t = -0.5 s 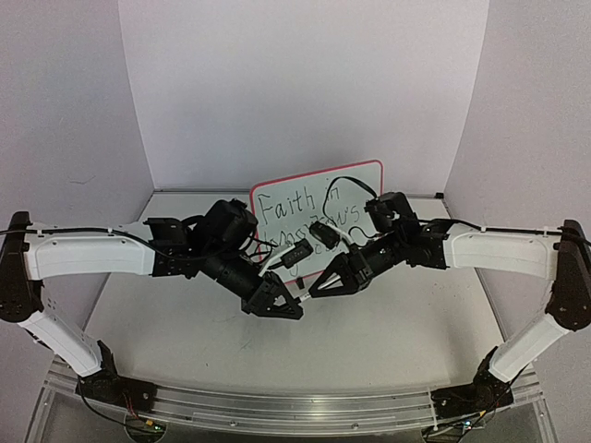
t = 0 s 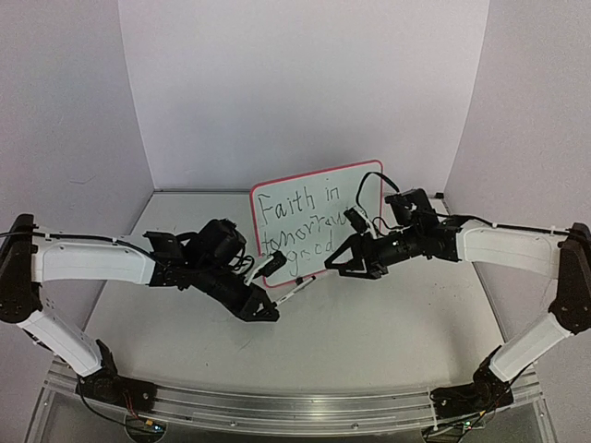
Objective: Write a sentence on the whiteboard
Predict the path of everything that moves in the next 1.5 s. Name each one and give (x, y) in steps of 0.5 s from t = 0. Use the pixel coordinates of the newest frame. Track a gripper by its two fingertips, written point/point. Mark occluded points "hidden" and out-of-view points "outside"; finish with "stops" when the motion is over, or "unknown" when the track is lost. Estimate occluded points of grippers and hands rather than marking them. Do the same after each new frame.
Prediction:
white marker with black cap: (291, 293) (222, 282) stops
left gripper: (276, 319)/(278, 313) (216, 306)/(218, 301) (206, 286)/(209, 281) (194, 263)/(198, 258)
right gripper: (325, 265)/(340, 274) (379, 253)/(399, 267) (405, 242)/(416, 255) (428, 234)/(431, 246)

